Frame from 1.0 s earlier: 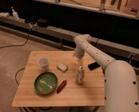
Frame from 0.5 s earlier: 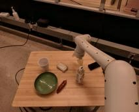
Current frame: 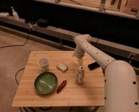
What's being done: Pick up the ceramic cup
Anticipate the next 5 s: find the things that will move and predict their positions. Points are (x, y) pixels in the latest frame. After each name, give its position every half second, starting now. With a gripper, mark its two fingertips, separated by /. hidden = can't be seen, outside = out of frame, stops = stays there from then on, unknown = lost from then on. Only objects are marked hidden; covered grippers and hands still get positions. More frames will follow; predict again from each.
translucent white cup: (44, 64) (44, 64) (44, 64) (44, 64) (44, 64) (44, 64) (44, 64) (44, 64) (44, 64) (44, 63) (45, 61)
robot's right gripper: (80, 69)/(74, 59) (80, 69)/(74, 59) (80, 69)/(74, 59) (77, 67)/(70, 57) (77, 66)/(70, 57) (69, 59)/(58, 51) (65, 62)/(52, 56) (62, 63)/(48, 60) (57, 65)/(43, 64) (56, 66)/(43, 65) (52, 68)/(46, 67)

